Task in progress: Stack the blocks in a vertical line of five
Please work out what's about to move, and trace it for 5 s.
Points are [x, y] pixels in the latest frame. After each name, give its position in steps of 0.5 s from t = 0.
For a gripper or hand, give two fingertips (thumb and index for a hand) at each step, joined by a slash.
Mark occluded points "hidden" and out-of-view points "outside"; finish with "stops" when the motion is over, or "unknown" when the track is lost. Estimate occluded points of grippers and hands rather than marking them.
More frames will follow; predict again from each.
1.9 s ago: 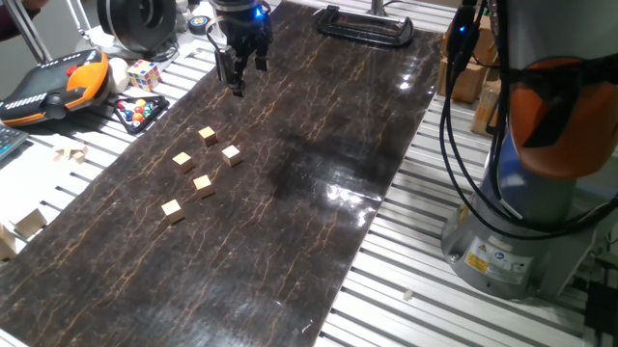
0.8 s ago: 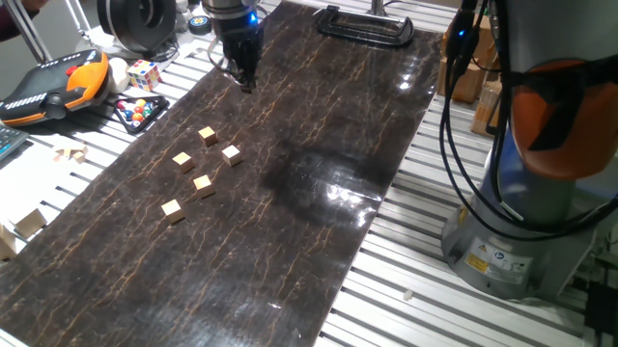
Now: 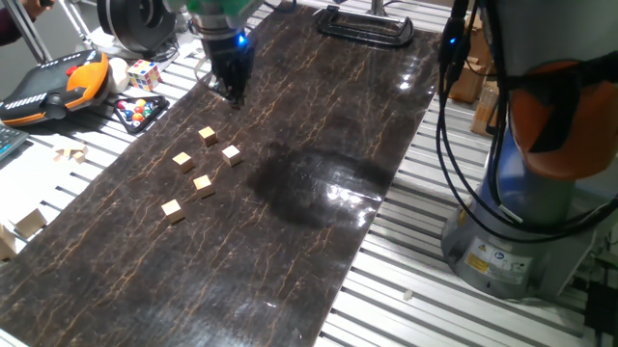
human hand: [46, 4]/[53, 1] [43, 14]/[50, 10] [43, 19]/[52, 13] [42, 21]/[50, 16] [44, 17]/[52, 12] outside outside [48, 5]/[56, 1] [47, 13]/[56, 7] [44, 14]/[53, 10] outside
gripper: [238, 107]/[238, 107] [231, 127]/[231, 127] [224, 140]/[224, 140] [217, 150]/[217, 150] [214, 154]/[214, 154] [215, 154]/[215, 154] [212, 158]/[212, 158] [203, 172]/[203, 172] [186, 191]/[200, 181] [173, 199]/[189, 189] [164, 206]/[185, 194]

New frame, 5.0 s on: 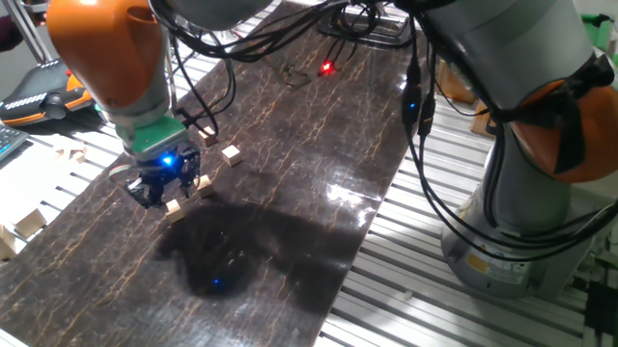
wooden cube: [173, 211] [173, 211] [173, 211] [173, 211] [173, 209] [173, 201] [183, 181] [192, 169] [197, 171] [197, 174] [200, 176]
human hand: outside outside outside outside outside outside [39, 14]/[47, 8] [47, 9]/[56, 4] [49, 11]/[61, 5] stops
gripper: [164, 206]/[185, 194] [159, 212]/[182, 200] [158, 214]/[182, 202] [159, 216]/[183, 204] [165, 215]/[180, 206] [167, 204]/[181, 197] [176, 189]/[190, 181] [185, 176]/[199, 169] [190, 175]/[204, 169] stops

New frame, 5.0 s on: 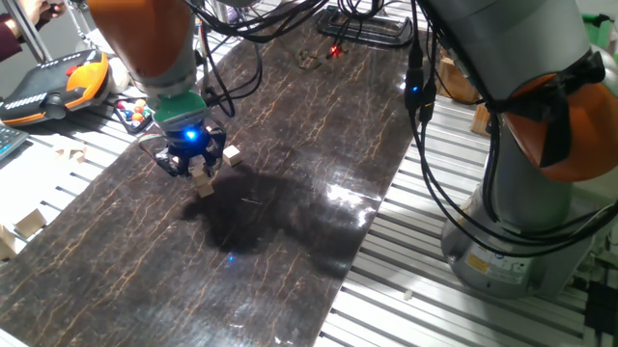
gripper: [193, 178]/[206, 172] [194, 179]/[208, 173] [194, 179]/[208, 174] [194, 179]/[207, 174] [193, 180]/[208, 174] [190, 180]/[210, 172] [183, 178]/[213, 166] [186, 162]/[215, 150] [200, 155]/[226, 143] [208, 153]/[232, 141] [216, 157]/[238, 144]

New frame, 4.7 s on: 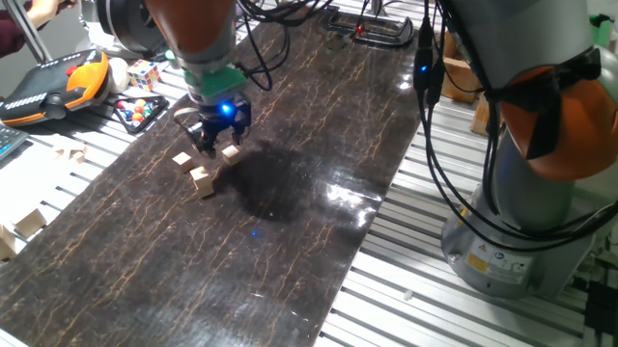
wooden cube: [232, 155] [232, 155] [232, 155] [231, 155] [229, 155] [223, 148] [211, 146] [202, 155] [198, 163] stops
human hand: [60, 5]/[74, 2] [62, 7]/[76, 4] [64, 9]/[78, 5] [66, 11]/[79, 7] [65, 9]/[78, 6] [58, 4]/[71, 1] [46, 3]/[56, 0] stops
gripper: [213, 154]/[236, 142] [217, 158]/[239, 146] [221, 161]/[242, 149] [221, 164]/[241, 151] [225, 162]/[236, 155] [217, 154]/[228, 148] [205, 155]/[217, 148] [195, 163]/[209, 156] [191, 168]/[205, 162] stops

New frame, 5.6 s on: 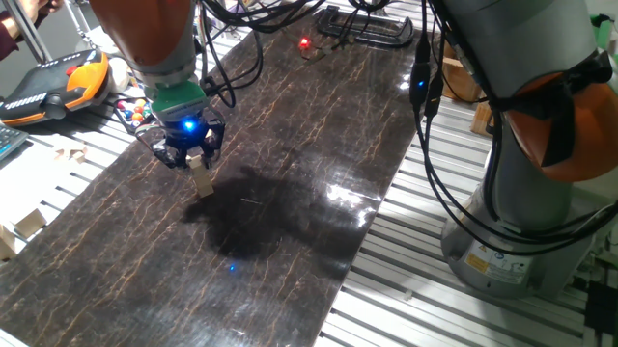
gripper: [191, 170]/[205, 164] [191, 170]/[205, 165] [191, 170]/[205, 165] [190, 170]/[205, 165] [190, 171]/[206, 164] [186, 171]/[209, 162] [183, 161]/[207, 152] stops

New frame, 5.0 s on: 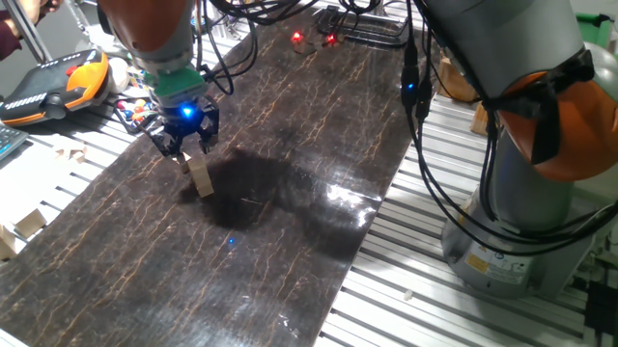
wooden cube: [183, 162] [183, 162] [183, 162] [183, 162] [183, 162] [183, 162] [183, 161] [182, 160] [181, 152] [181, 143] [181, 137]
gripper: [182, 159]/[203, 150] [184, 159]/[202, 150] [183, 160]/[201, 150] [175, 163]/[194, 153] [173, 163]/[192, 153] [174, 166]/[192, 156] [174, 166]/[190, 156] [176, 162]/[187, 155] [173, 149]/[185, 142] [170, 138]/[183, 131] [176, 140]/[190, 133]

